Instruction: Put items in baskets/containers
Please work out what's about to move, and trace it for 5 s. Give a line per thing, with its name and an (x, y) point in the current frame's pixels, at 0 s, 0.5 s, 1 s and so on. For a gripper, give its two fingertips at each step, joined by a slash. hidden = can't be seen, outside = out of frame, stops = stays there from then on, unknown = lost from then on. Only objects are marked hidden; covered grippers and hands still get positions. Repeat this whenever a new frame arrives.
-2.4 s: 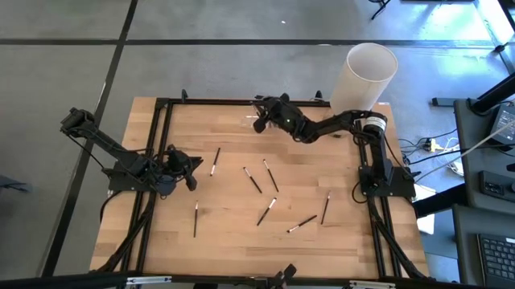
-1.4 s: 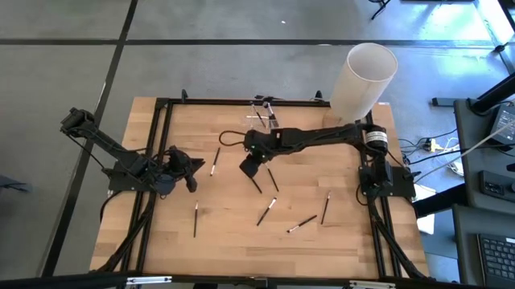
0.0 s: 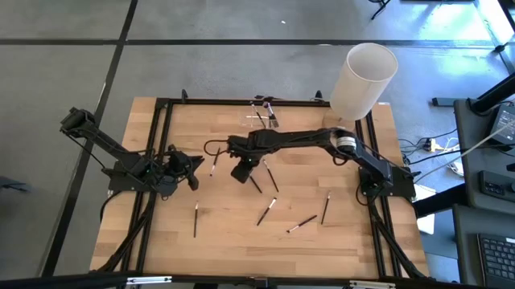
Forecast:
black makeup brush with silver ferrule: (253, 180) (255, 178) (258, 177) (243, 157) (239, 112) (257, 114) stops
robot's left gripper: (203, 157)/(205, 159) (203, 157)/(205, 159) (204, 158)/(205, 160) (203, 158)/(205, 160) (204, 166)/(205, 168) (201, 170)/(202, 172) (200, 158)/(201, 160) stops
robot's right gripper: (243, 170)/(246, 167) (247, 175)/(250, 172) (251, 175)/(251, 174) (234, 151)/(235, 150) (228, 101)/(229, 100) (238, 95)/(239, 94) (246, 102)/(248, 101) (249, 97)/(251, 96) (252, 102)/(254, 101) (254, 105)/(257, 102) (245, 116)/(248, 112)

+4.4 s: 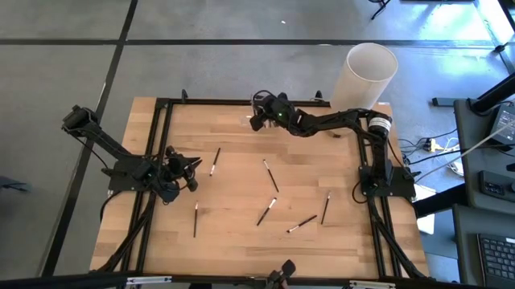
black makeup brush with silver ferrule: (271, 175) (271, 175) (271, 175) (271, 175) (271, 175) (271, 175) (268, 174) (262, 172) (255, 169) (246, 167) (238, 164)
black makeup brush with silver ferrule: (215, 162) (215, 162) (215, 162) (215, 162) (215, 162) (215, 162) (215, 162) (215, 162) (215, 162) (210, 160) (205, 158)
robot's left gripper: (201, 159)/(202, 160) (201, 159)/(202, 161) (201, 159)/(202, 161) (205, 161)/(206, 163) stops
robot's right gripper: (253, 104)/(257, 101) (247, 111)/(251, 108) (235, 142)/(237, 137) (221, 167)/(220, 162) (234, 161)/(236, 156) (254, 166)/(257, 162) (263, 171)/(267, 167) (268, 174)/(270, 172) (257, 168)/(257, 168) (229, 123)/(229, 123) (228, 162)/(228, 157)

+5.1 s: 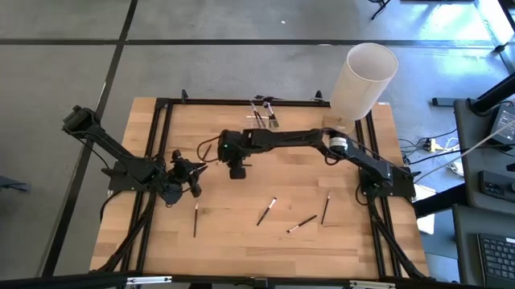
black makeup brush with silver ferrule: (236, 164) (236, 163) (236, 163) (236, 162) (236, 162) (232, 157) (226, 128) (230, 104) (236, 108) (241, 111) (243, 112)
robot's right gripper: (226, 164)/(225, 158) (223, 163)/(223, 161) (217, 164)/(217, 161) (213, 160)/(215, 155) (218, 160)/(219, 157) (213, 153)/(213, 153) (205, 113)/(205, 113) (211, 87)/(211, 87) (218, 89)/(218, 89) (226, 89)/(226, 89) (226, 94)/(230, 91)

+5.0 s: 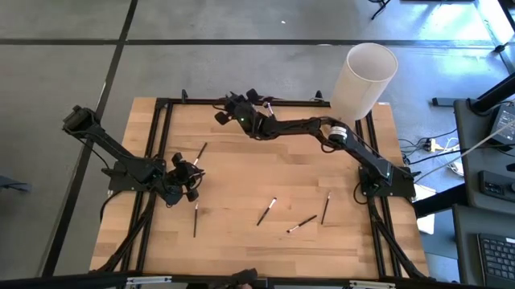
black makeup brush with silver ferrule: (200, 155) (200, 155) (200, 155) (200, 155) (199, 155) (199, 155) (200, 153) (205, 147) (209, 141) (238, 108) (245, 98)
robot's left gripper: (204, 171)/(205, 173) (202, 170)/(203, 172) (204, 170)/(205, 172) (205, 167)/(208, 171) (202, 166)/(206, 171) (199, 150)/(204, 155) (193, 158)/(197, 162) (194, 159)/(195, 160) (212, 131)/(212, 132) (231, 104)/(231, 105) (242, 93)/(241, 94)
robot's right gripper: (226, 94)/(230, 91) (227, 127)/(230, 121) (269, 175)/(271, 170) (276, 207)/(277, 201) (271, 188)/(272, 182) (262, 154)/(264, 150) (262, 166)/(263, 161) (262, 166)/(263, 162) (280, 159)/(281, 154) (287, 153)/(290, 148) (289, 153)/(291, 148)

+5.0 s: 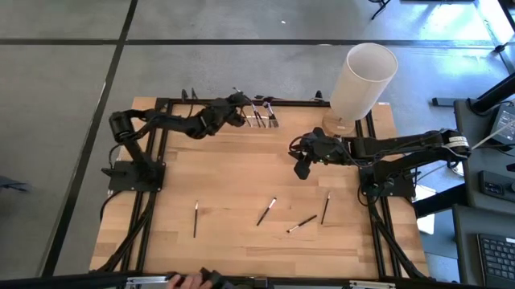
black makeup brush with silver ferrule: (245, 98) (253, 110) (257, 113) stops
black makeup brush with silver ferrule: (266, 211) (266, 211) (266, 211) (266, 211) (266, 211) (266, 211) (266, 211) (265, 211) (262, 197) (257, 163) (252, 129)
robot's left gripper: (242, 93)/(241, 94) (249, 103)/(247, 103) (251, 103)/(246, 104) (245, 88)/(244, 94) (246, 136)/(247, 143) (256, 181)/(258, 187) (268, 197)/(271, 204) (269, 199)/(271, 205) (268, 200)/(268, 202) (270, 174)/(271, 176) (247, 112)/(248, 113)
robot's right gripper: (289, 153)/(291, 148) (293, 150)/(296, 145) (293, 149)/(296, 145) (293, 149)/(296, 145) (293, 149)/(296, 145) (293, 149)/(297, 144) (297, 149)/(301, 145) (299, 150)/(303, 146) (299, 151)/(303, 146) (301, 149)/(305, 144) (304, 148)/(308, 144)

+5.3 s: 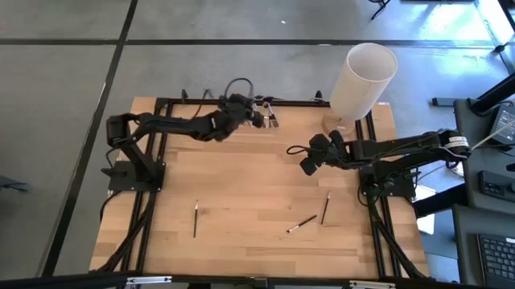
robot's left gripper: (251, 100)/(252, 100) (252, 90)/(254, 90) (254, 94)/(255, 94) (252, 92)/(253, 92) (251, 92)/(253, 93) (252, 92)/(254, 92) (263, 103)/(265, 105) (261, 112)/(266, 117) stops

